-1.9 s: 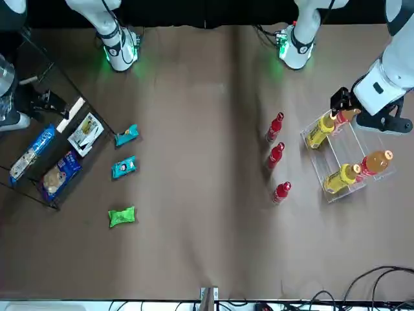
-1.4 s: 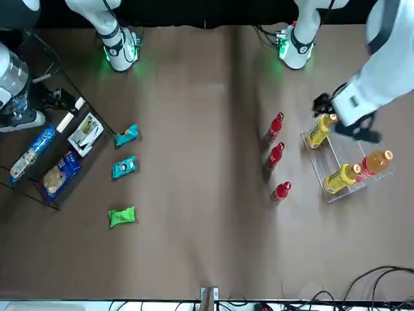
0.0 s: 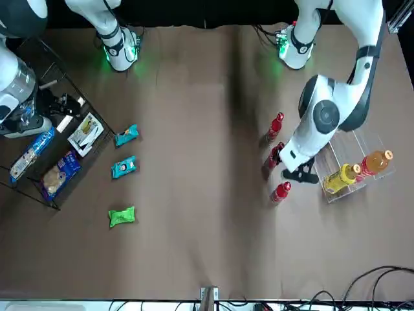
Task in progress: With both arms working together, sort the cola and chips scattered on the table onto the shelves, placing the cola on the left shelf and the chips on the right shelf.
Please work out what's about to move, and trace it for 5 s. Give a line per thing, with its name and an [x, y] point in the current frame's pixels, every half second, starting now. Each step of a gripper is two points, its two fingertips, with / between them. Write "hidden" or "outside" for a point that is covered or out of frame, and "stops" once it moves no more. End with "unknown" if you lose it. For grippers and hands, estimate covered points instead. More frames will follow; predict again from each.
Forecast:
red cola bottle: [281, 192] [281, 192] [281, 192] [281, 192] [281, 192] [299, 182] [327, 127] [360, 87] [373, 90] [375, 101] [370, 109]
left gripper: [82, 114]/[79, 118] [84, 118]/[80, 122] [85, 123]/[82, 126] [85, 124]/[81, 128] [84, 124]/[81, 128] [85, 123]/[81, 127] [86, 124]/[83, 128] [92, 145]/[88, 150] [108, 191]/[102, 198] [116, 216]/[112, 226] [117, 213]/[116, 229]
right gripper: [274, 157]/[287, 165] [275, 168]/[288, 176] [277, 179]/[290, 187] [279, 182]/[290, 188] [281, 183]/[289, 188] [300, 172]/[307, 178] [333, 116]/[341, 122] [372, 73]/[378, 80] [386, 77]/[392, 84] [388, 89]/[394, 97] [379, 96]/[386, 104]

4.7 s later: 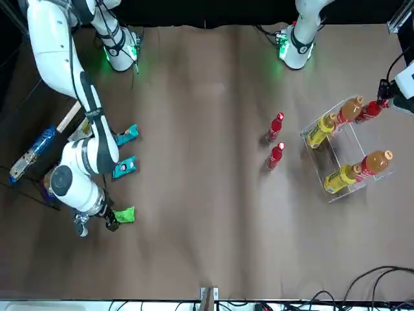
red cola bottle: [371, 111] [369, 106] [369, 104] hidden [373, 102] stops
green chip bag: [122, 216] [122, 216] [121, 215] [115, 208] [92, 187] [46, 156] [1, 132] [0, 131] [0, 130] [0, 130] hidden
left gripper: [116, 215]/[114, 230] [118, 211]/[118, 228] [119, 212]/[122, 221] [113, 206]/[117, 213] [90, 185]/[94, 192] [55, 159]/[59, 165] outside outside outside outside outside
right gripper: [382, 100]/[388, 108] [377, 93]/[383, 100] [371, 93]/[381, 99] [309, 130]/[321, 137] [275, 145]/[287, 153] [270, 149]/[283, 154] [274, 148]/[284, 153] [281, 149]/[290, 154] [287, 150]/[296, 155] [305, 145]/[313, 150] [344, 128]/[351, 135]

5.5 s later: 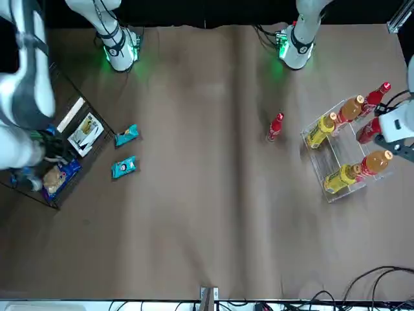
red cola bottle: [372, 129] [385, 122] [379, 122] stops
teal chip bag: [124, 167] [124, 167] [124, 167] [124, 167] [123, 170] [120, 172] [83, 160] [38, 131] [4, 107] [2, 101] [13, 108]
left gripper: [70, 153]/[69, 163] [106, 158]/[105, 171] [125, 159]/[130, 174] [126, 163]/[131, 176] [125, 167]/[130, 177] [120, 170]/[125, 177] [83, 159]/[88, 166] [36, 129]/[40, 136] [0, 106]/[3, 112] outside [6, 101]/[11, 109]
right gripper: [380, 112]/[387, 121] [397, 109]/[403, 117] [391, 108]/[397, 116] [381, 110]/[392, 120] [337, 117]/[349, 127] [280, 125]/[291, 134] [272, 121]/[285, 125] [271, 119]/[283, 123] [271, 119]/[282, 122] [272, 119]/[281, 122] [281, 120]/[290, 124]

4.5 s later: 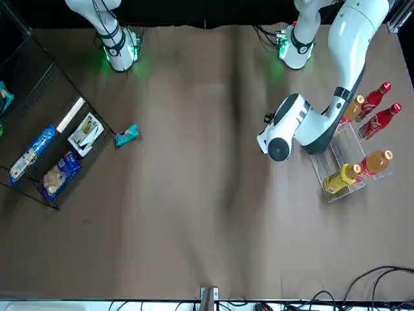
red cola bottle: hidden hidden [312, 128] [351, 127] [377, 122] [386, 125] [395, 129] [388, 135] [386, 136] [385, 138] [388, 143]
teal chip bag: [2, 100] [13, 108] [13, 108] hidden [13, 108] stops
teal chip bag: [127, 135] [127, 135] [127, 135] [127, 135] [127, 135] [127, 135] [127, 135] [126, 135] [115, 132] [83, 114] [41, 78]
left gripper: outside [7, 101]/[11, 109] [21, 101]/[25, 113] [74, 117]/[76, 131] [113, 131]/[116, 145] [119, 131]/[124, 144] [126, 131]/[132, 143] [126, 133]/[130, 141] [114, 131]/[119, 138] [79, 114]/[84, 122] [33, 80]/[38, 88]
right gripper: [272, 119]/[281, 122] [283, 120]/[292, 124] [311, 117]/[320, 121] [353, 108]/[361, 113] [383, 102]/[390, 109] [391, 107]/[398, 113] [398, 111]/[405, 118] [398, 118]/[404, 126] [392, 123]/[398, 131] [380, 131]/[386, 138] [361, 129]/[367, 136]

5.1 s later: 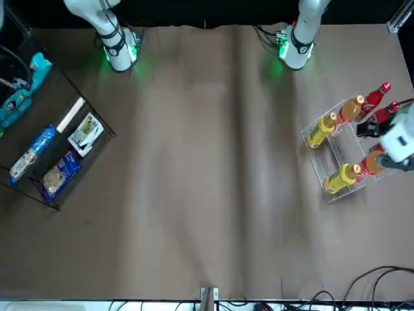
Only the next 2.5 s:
left gripper: [27, 76]/[32, 84] [24, 78]/[29, 86] [21, 81]/[25, 89] [25, 91]/[28, 99] [57, 124]/[54, 130] [80, 148]/[77, 154]
right gripper: [358, 129]/[365, 136] [344, 133]/[351, 140] [335, 133]/[343, 139] [352, 112]/[359, 119] [339, 109]/[348, 115] [341, 111]/[350, 116]

